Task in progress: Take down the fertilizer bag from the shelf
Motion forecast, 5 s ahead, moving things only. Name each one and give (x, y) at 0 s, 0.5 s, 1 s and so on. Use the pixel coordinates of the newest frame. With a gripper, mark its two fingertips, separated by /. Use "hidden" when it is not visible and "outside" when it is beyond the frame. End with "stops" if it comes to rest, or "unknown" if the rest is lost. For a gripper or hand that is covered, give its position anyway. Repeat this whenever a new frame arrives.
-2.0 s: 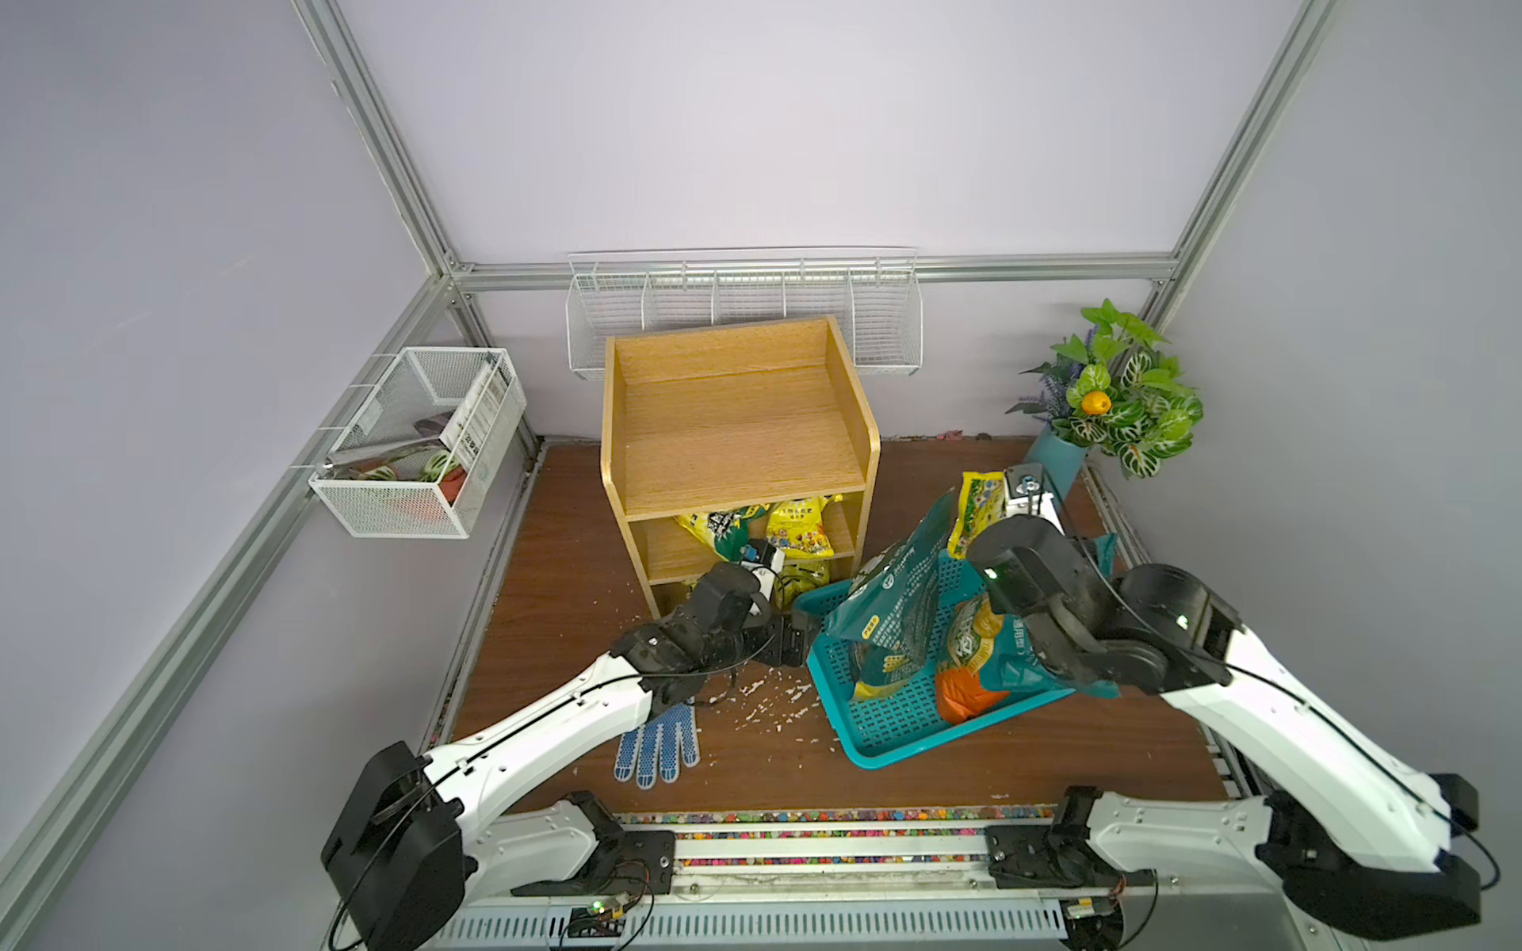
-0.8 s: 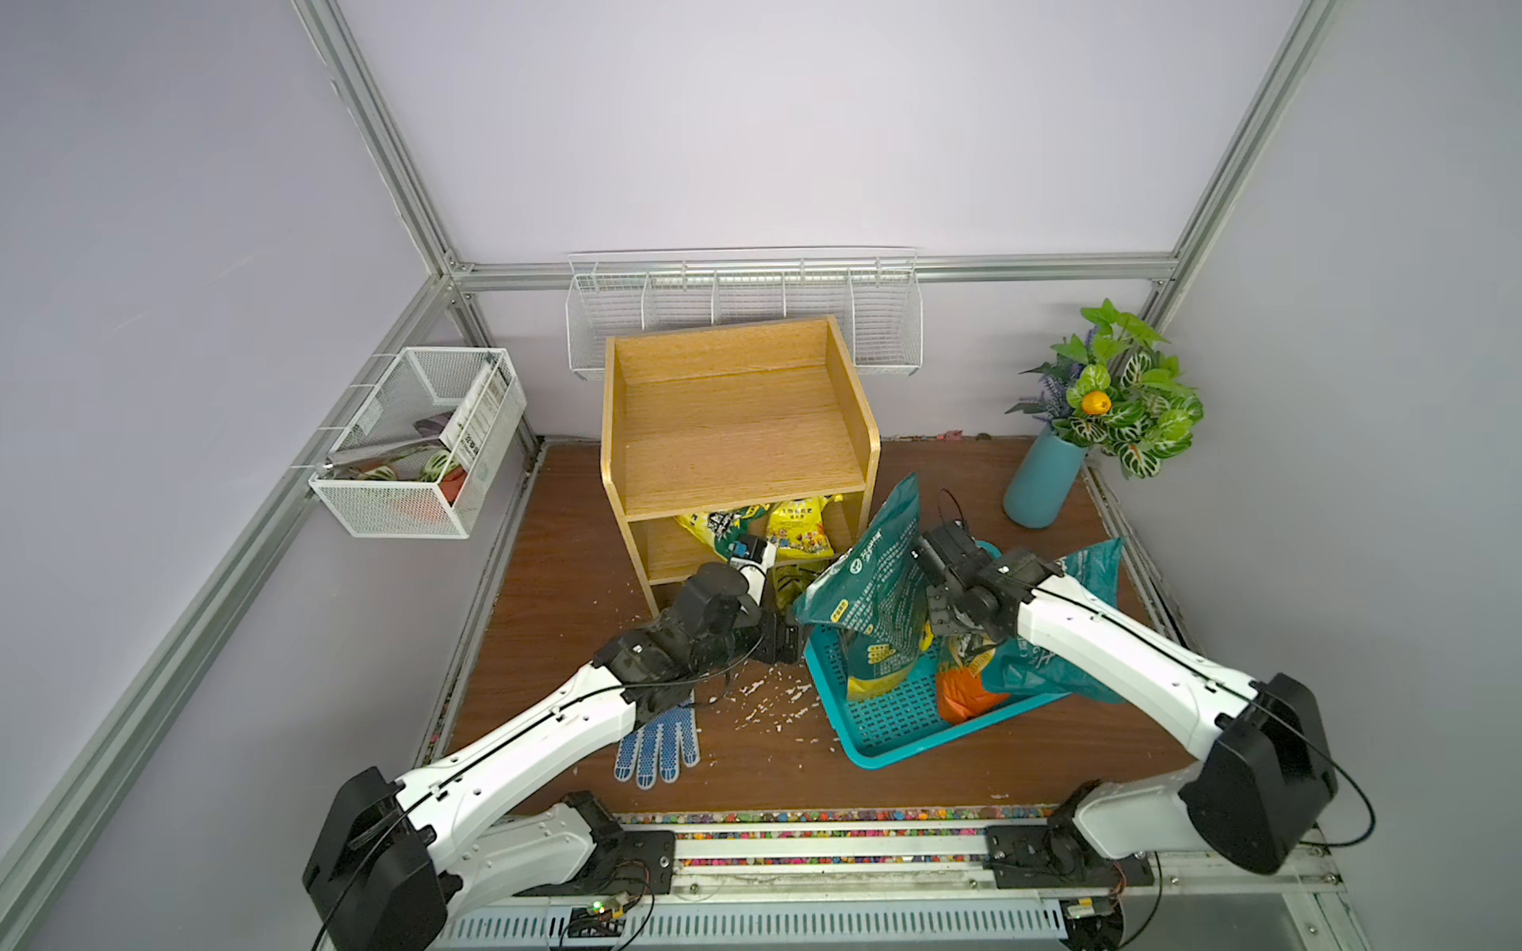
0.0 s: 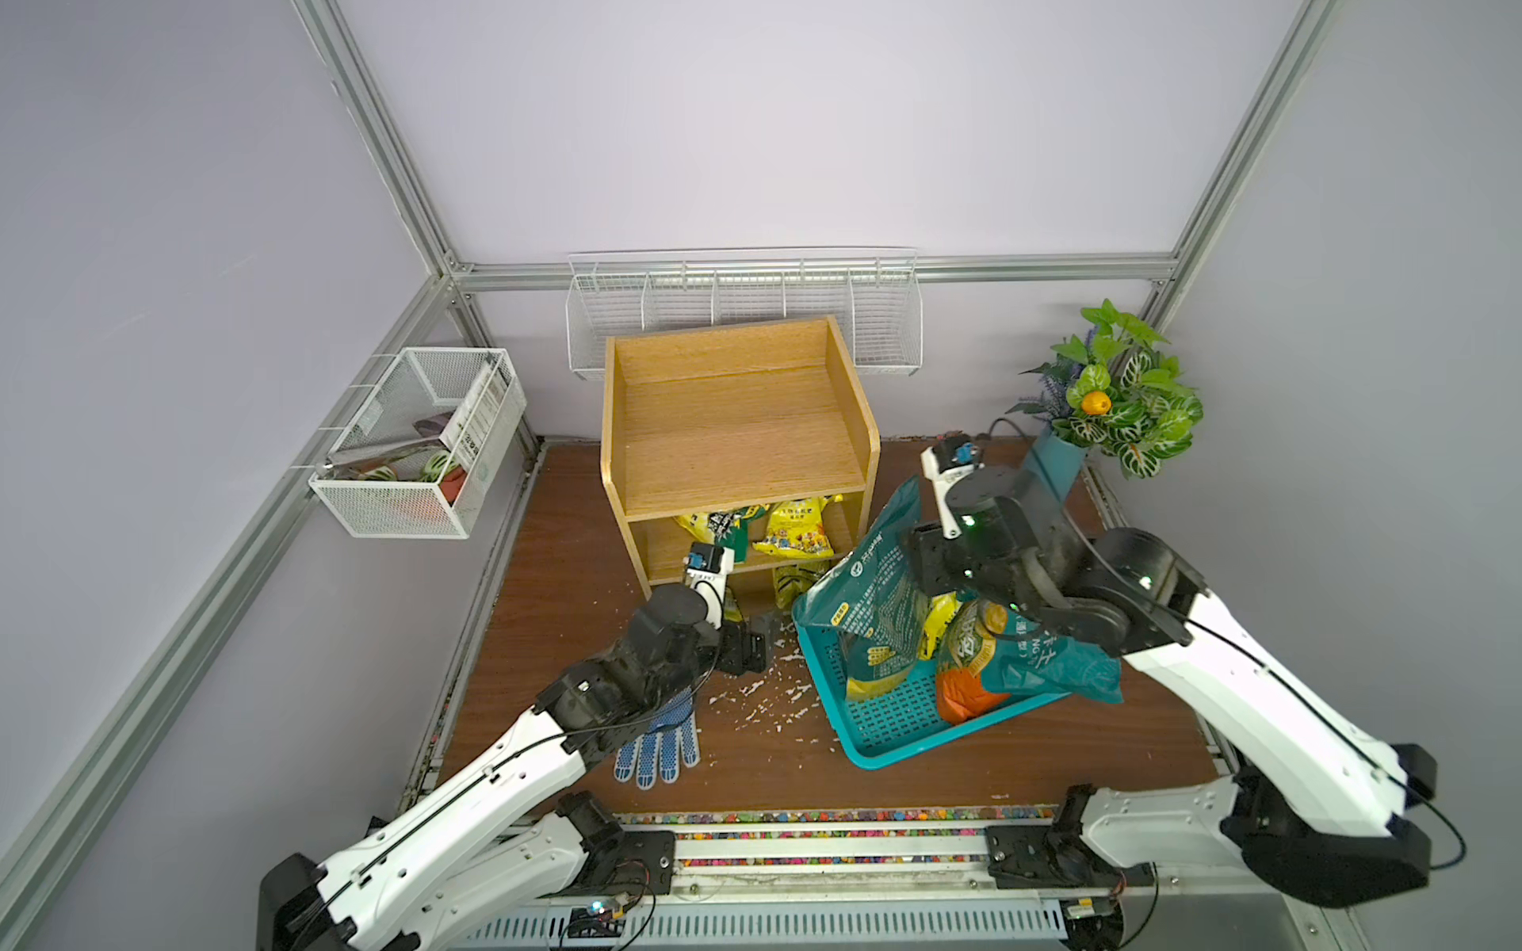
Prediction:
green and yellow sunburst fertilizer bag: (723, 530) (723, 530) (716, 521) (713, 519) (711, 518) (713, 517) (719, 514) (720, 514) (693, 537) (718, 576) (744, 602)
robot's left gripper: (724, 602)/(780, 614) (673, 588)/(728, 587) (689, 555)/(741, 549) (714, 549)/(716, 549) (692, 549)/(707, 548) (691, 536)/(743, 540) (691, 531)/(731, 533) (708, 537)/(712, 538) (688, 545)/(692, 545) (717, 578)/(721, 577) (736, 601)/(739, 602)
robot's right gripper: (899, 536)/(940, 526) (824, 555)/(858, 542) (846, 557)/(881, 544) (855, 554)/(891, 541) (842, 563)/(875, 549) (833, 571)/(865, 557) (837, 573)/(869, 560) (841, 577)/(873, 563) (835, 577)/(867, 563) (765, 599)/(808, 570) (770, 540)/(813, 530)

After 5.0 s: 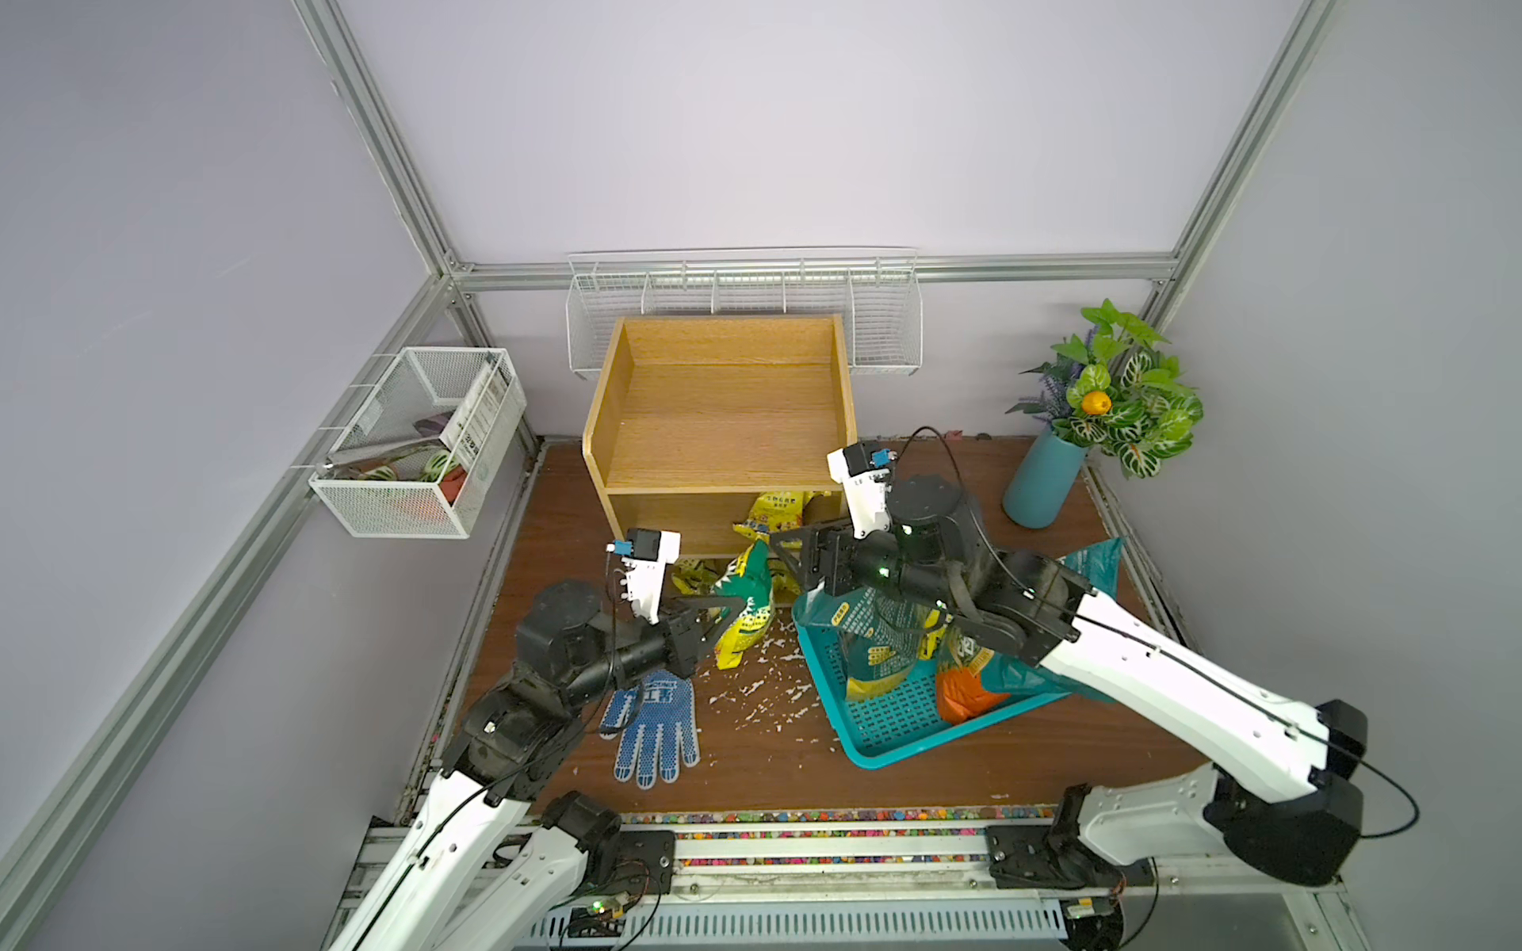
green and yellow sunburst fertilizer bag: (744, 602) (747, 606) (766, 592) (837, 602) (908, 612) (963, 624) (950, 645) (938, 672) (927, 692) stops
large teal and yellow bag: (868, 594) (868, 594) (868, 594) (877, 602) (887, 610) (892, 615) (880, 611) (862, 605) (846, 599) stops
robot's left gripper: (736, 601)/(739, 602) (741, 601)/(743, 603) (681, 566)/(728, 575) (662, 573)/(714, 558) (673, 573)/(723, 558) (674, 579)/(723, 564) (680, 577)/(728, 563) (677, 580)/(725, 566) (670, 578)/(722, 564) (702, 563)/(748, 555) (716, 545)/(764, 538)
robot's right gripper: (770, 540)/(813, 530) (723, 554)/(744, 552) (744, 552)/(747, 551) (852, 587)/(853, 585) (882, 583)/(885, 581) (980, 568)/(983, 566) (936, 591)/(939, 590) (915, 633)/(918, 634) (928, 650)/(949, 652) (951, 556)/(978, 557) (950, 560)/(976, 560)

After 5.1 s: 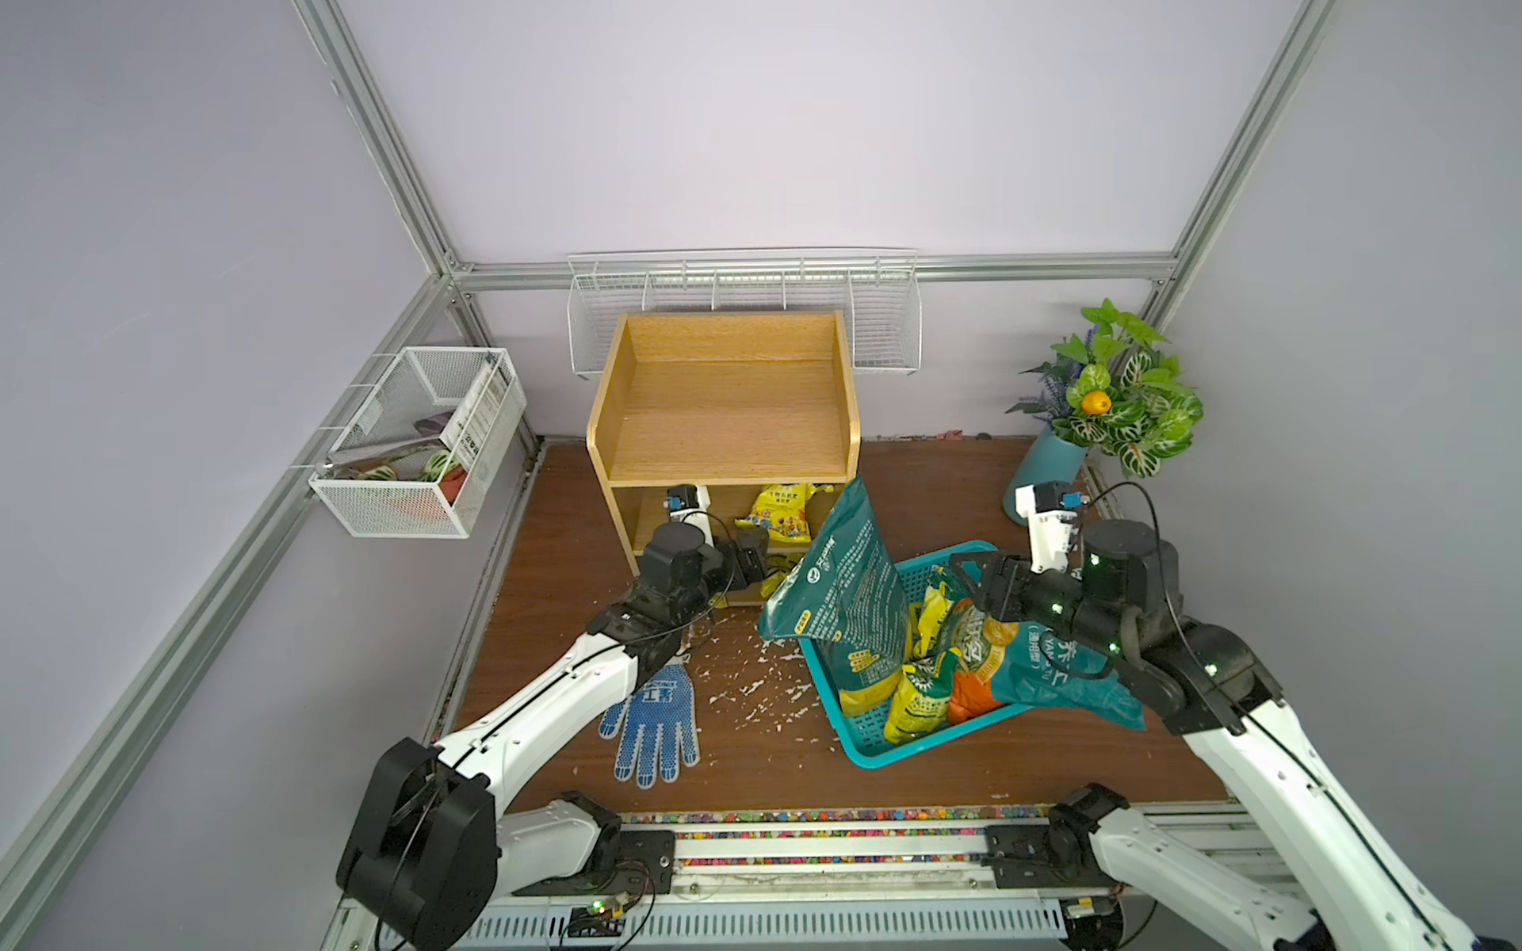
yellow flower-print fertilizer bag: (780, 511) (785, 514) (785, 514) (787, 514) (790, 514) (792, 514) (792, 514) (790, 514) (756, 567) (698, 604) (744, 573)
robot's left gripper: (718, 541)/(766, 534) (733, 528)/(779, 524) (728, 533)/(769, 529) (734, 519)/(772, 513) (748, 524)/(782, 512) (755, 531)/(783, 508) (744, 536)/(781, 510) (767, 520)/(769, 519) (725, 568)/(729, 567) (687, 586)/(691, 585) (720, 552)/(723, 554)
robot's right gripper: (950, 559)/(976, 560) (947, 560)/(973, 561) (944, 562)/(969, 563) (940, 567)/(965, 568) (941, 568)/(965, 569) (944, 567)/(969, 568) (945, 570)/(969, 571) (946, 568)/(970, 570) (927, 572)/(951, 572) (853, 584)/(882, 576) (783, 578)/(807, 561)

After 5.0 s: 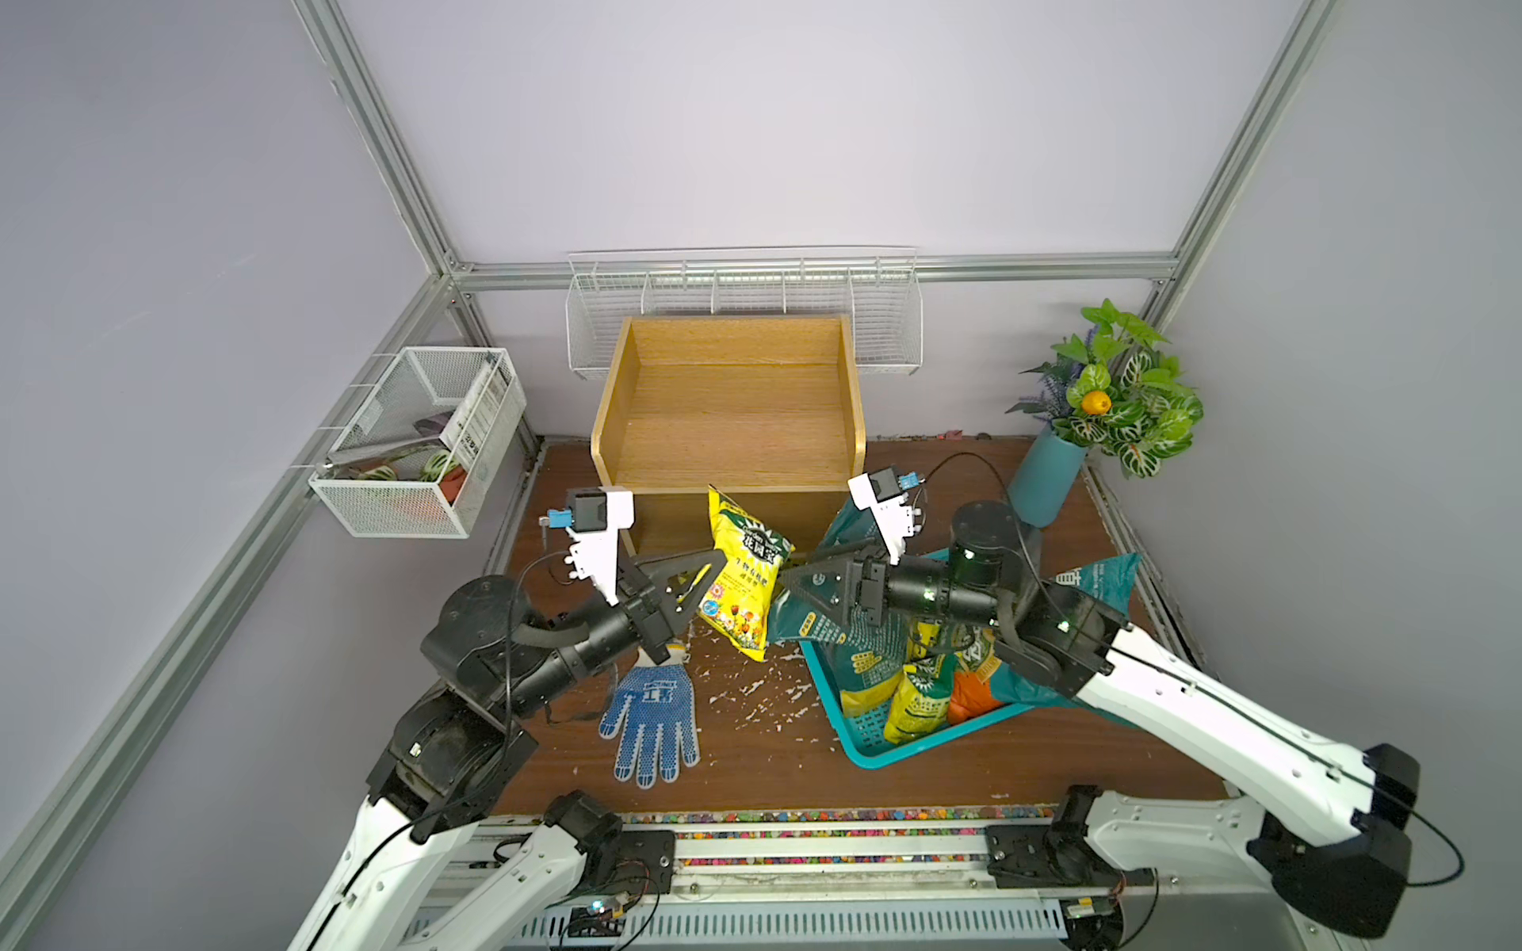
yellow flower-print fertilizer bag: (744, 573) (766, 549) (768, 523) (921, 586) (945, 609) (937, 622) (929, 635) stops
robot's left gripper: (720, 552)/(723, 554) (738, 530)/(740, 533) (736, 524)/(738, 527) (683, 536)/(723, 532) (700, 552)/(744, 543) (677, 559)/(724, 550) (667, 569)/(719, 557) (680, 624)/(718, 616) (663, 649)/(712, 629) (680, 619)/(717, 594) (700, 610)/(701, 609)
robot's right gripper: (783, 578)/(807, 561) (784, 546)/(784, 530) (781, 523)/(780, 523) (917, 562)/(920, 561) (941, 599)/(945, 598) (911, 626)/(914, 626) (921, 579)/(952, 578) (909, 560)/(939, 558) stops

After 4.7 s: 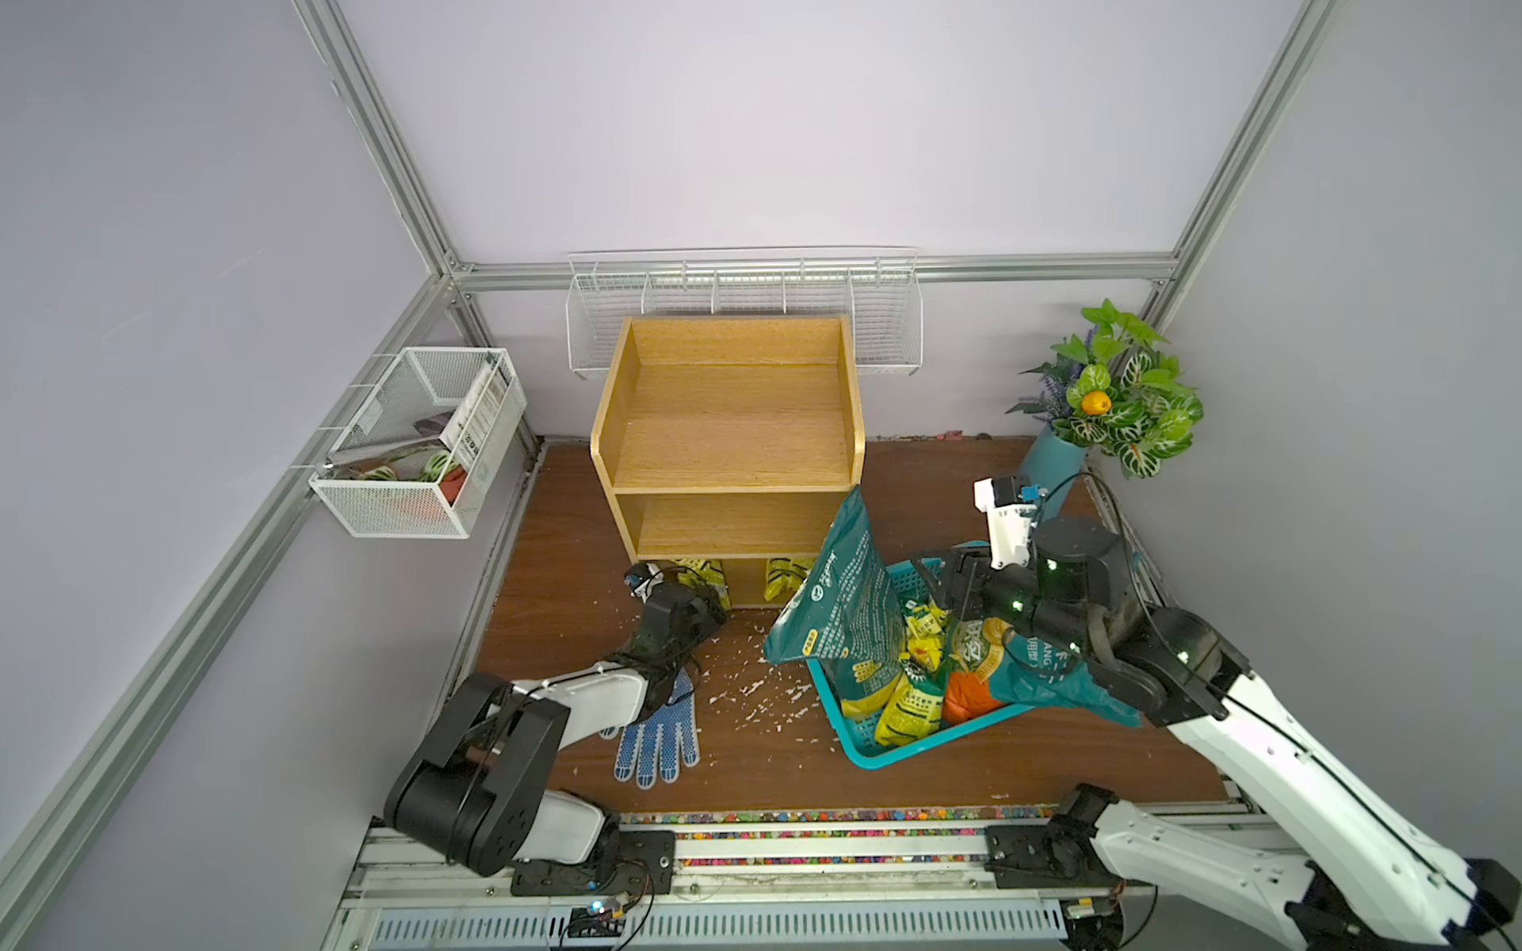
yellow fertilizer bag with green edge: (701, 582) (701, 585) (721, 604) (721, 604) (725, 602) (722, 621) (700, 603) (701, 555) (760, 550) (778, 547) (822, 543)
robot's left gripper: (684, 614)/(714, 591) (702, 610)/(703, 609) (676, 579)/(678, 578) (683, 618)/(712, 601) (712, 639)/(750, 619) (736, 617)/(737, 616) (701, 601)/(704, 600) (712, 556)/(713, 556) (773, 570)/(774, 570) (777, 559)/(777, 560) (783, 551)/(791, 559)
robot's right gripper: (912, 556)/(941, 554) (912, 561)/(942, 559) (895, 563)/(923, 561) (873, 570)/(901, 567) (877, 568)/(906, 564) (890, 566)/(919, 563) (873, 573)/(901, 568) (810, 569)/(827, 552) (779, 562)/(792, 547) (813, 549)/(826, 538) (806, 546)/(807, 545)

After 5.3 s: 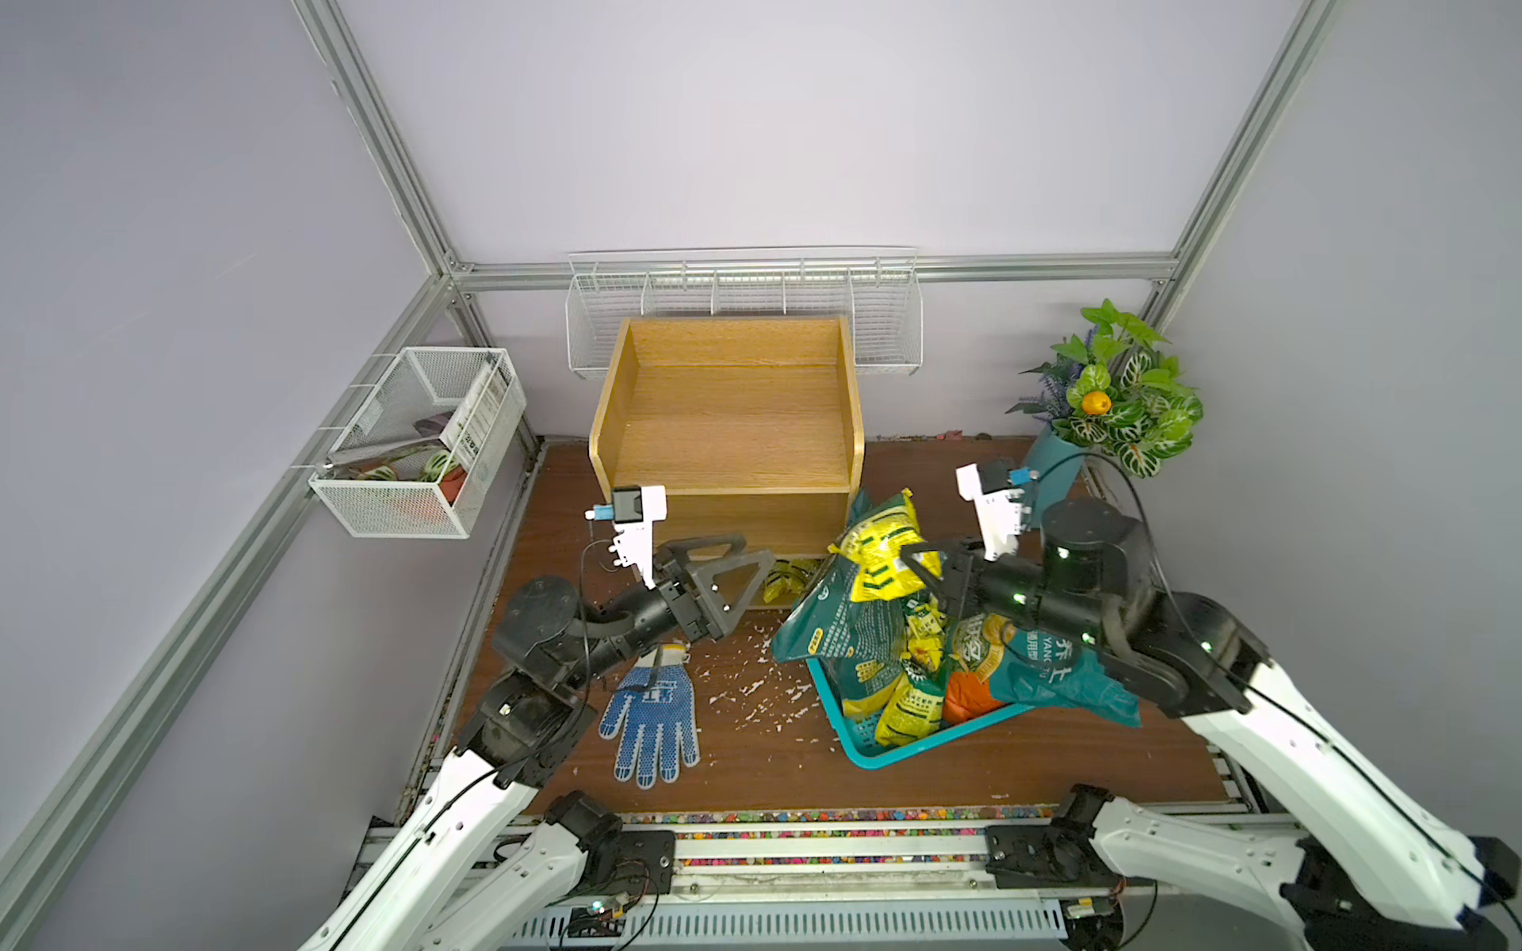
yellow fertilizer bag with green edge: (882, 549) (938, 622) (932, 636) stops
small yellow fertilizer bag: (792, 578) (792, 578) (792, 578) (792, 578) (792, 578) (792, 578) (792, 578) (776, 581) (746, 585) (753, 539) (756, 523)
robot's left gripper: (743, 538)/(771, 554) (739, 540)/(778, 545) (702, 579)/(749, 578) (705, 642)/(742, 642) (731, 632)/(754, 615) (759, 607)/(780, 589) (786, 586)/(787, 585) (755, 601)/(756, 600) (726, 580)/(728, 579) (726, 512)/(727, 512) (748, 496)/(749, 495)
robot's right gripper: (901, 552)/(905, 551) (940, 609)/(945, 608) (925, 641)/(930, 640) (935, 589)/(968, 589) (938, 579)/(972, 580) (940, 580)/(974, 581) (945, 586)/(979, 586) (931, 589)/(964, 588) (899, 591)/(930, 587) (826, 578)/(852, 556) (791, 585)/(813, 533)

